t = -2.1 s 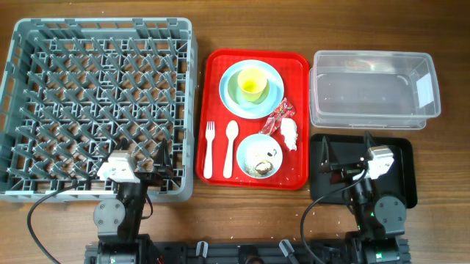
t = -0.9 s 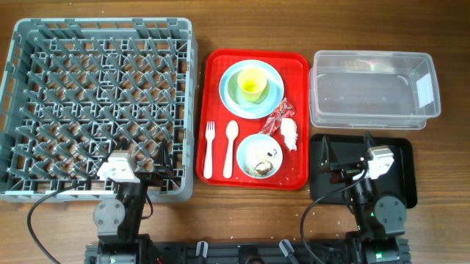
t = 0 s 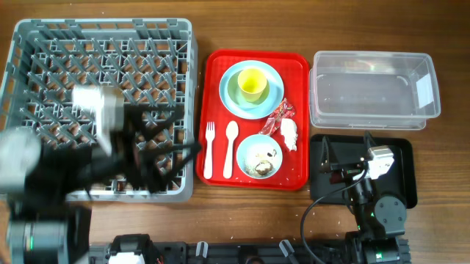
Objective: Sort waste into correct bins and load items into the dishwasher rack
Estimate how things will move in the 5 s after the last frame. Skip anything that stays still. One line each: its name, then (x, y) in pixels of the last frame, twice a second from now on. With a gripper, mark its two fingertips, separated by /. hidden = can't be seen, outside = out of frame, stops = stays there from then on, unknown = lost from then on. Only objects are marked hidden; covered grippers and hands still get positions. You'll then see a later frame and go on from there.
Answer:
white plastic spoon: (231, 149) (231, 149) hidden hidden hidden hidden hidden hidden hidden hidden (177, 126)
robot's left gripper: (181, 110)/(199, 146) (216, 141)/(216, 141) (238, 166)/(239, 166) (220, 157)/(228, 157) (224, 156)/(224, 156) (234, 157)/(234, 157) (238, 155)/(242, 155) (223, 150)/(233, 151) (226, 148)/(232, 149) (204, 114)/(204, 114) (179, 119)/(179, 119)

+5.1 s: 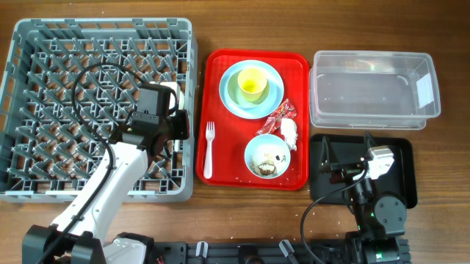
robot's left gripper: (179, 120)/(179, 120) (188, 128)/(192, 128) (216, 157)/(224, 157) (210, 148)/(218, 149) (219, 149)/(220, 149) (222, 151)/(222, 151) (223, 151)/(224, 151) (167, 119)/(167, 119) (170, 109)/(176, 109) (179, 112)/(194, 110) (188, 116)/(188, 116)

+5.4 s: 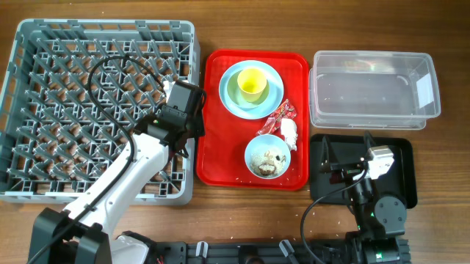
crumpled white napkin: (289, 133) (289, 133) (289, 133) (289, 133) (289, 133) (289, 133) (289, 133) (299, 127) (350, 97) (358, 90) (357, 89)
robot's left gripper: (186, 121)/(188, 121) (183, 132)/(195, 131) (186, 136)/(214, 135) (194, 118)/(227, 120) (141, 116)/(176, 104) stops
robot's right gripper: (326, 137)/(364, 132) (326, 137)/(364, 132) (326, 137)/(364, 132) (327, 136)/(363, 133) (320, 114)/(351, 117) (285, 129)/(300, 129) (278, 129)/(294, 126) (286, 122)/(287, 122) (359, 73)/(380, 79) (300, 86)/(321, 92) (264, 121)/(280, 128)

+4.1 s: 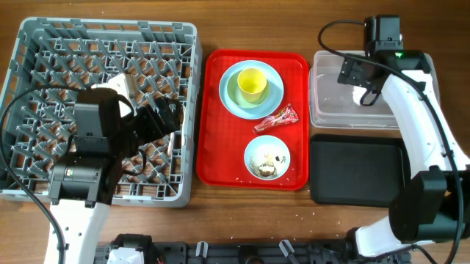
red wrapper: (277, 119) (277, 119) (277, 119) (298, 110) (349, 87) (335, 90) (329, 92) stops
light blue bowl: (267, 158) (266, 159) (265, 159) (265, 160) (265, 161) (265, 161) (265, 161) (265, 161) (268, 160) (279, 155) (285, 154)
robot's right gripper: (351, 73)/(389, 82) (289, 97)/(301, 100) (266, 121)/(282, 128) (281, 129)/(284, 130) (367, 81)/(367, 81) (331, 68)/(356, 78) (261, 151)/(262, 151) (238, 168)/(249, 165) (242, 171)/(254, 168) (266, 163)/(283, 159) (255, 156)/(269, 154)

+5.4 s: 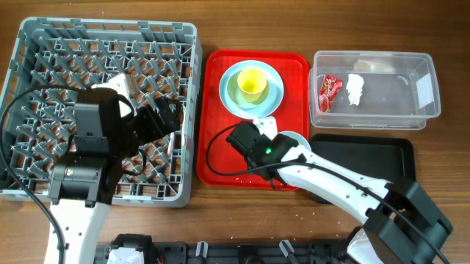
light blue bowl: (289, 153) (289, 153) (288, 153) (333, 143) (345, 152) (357, 141) (355, 141) (353, 141) (352, 140) (353, 137) hidden
rice and food scraps: hidden hidden hidden hidden (352, 165) (365, 171) (360, 170) (356, 169) stops
robot's right gripper: (260, 156)/(273, 154) (264, 156)/(272, 155) (266, 153)/(266, 153) (320, 139)/(320, 139) (347, 145)/(347, 145) (367, 133)/(367, 133) stops

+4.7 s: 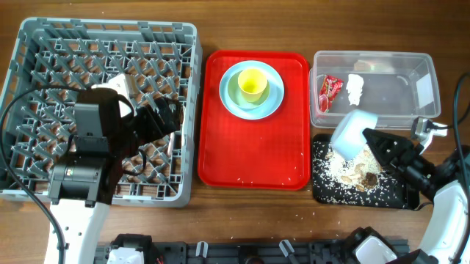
light blue bowl: (353, 134) hidden hidden hidden hidden hidden (268, 161) stops
robot's left gripper: (144, 116)/(178, 104) (144, 116)/(178, 104) (144, 116)/(178, 104) (144, 116)/(178, 104) (144, 116)/(178, 104) (144, 116)/(178, 104) (144, 116)/(178, 104) (144, 116)/(178, 104) (211, 99)/(211, 99) (236, 99)/(268, 101) (253, 55)/(265, 56)
robot's right gripper: (365, 131)/(365, 131) (372, 128)/(372, 129) (257, 143)/(258, 143) (251, 163)/(251, 163) (237, 145)/(255, 139) (290, 91)/(330, 96) (279, 89)/(317, 93) (277, 90)/(315, 94) (277, 89)/(315, 94) (385, 84)/(419, 108) (386, 83)/(420, 108)

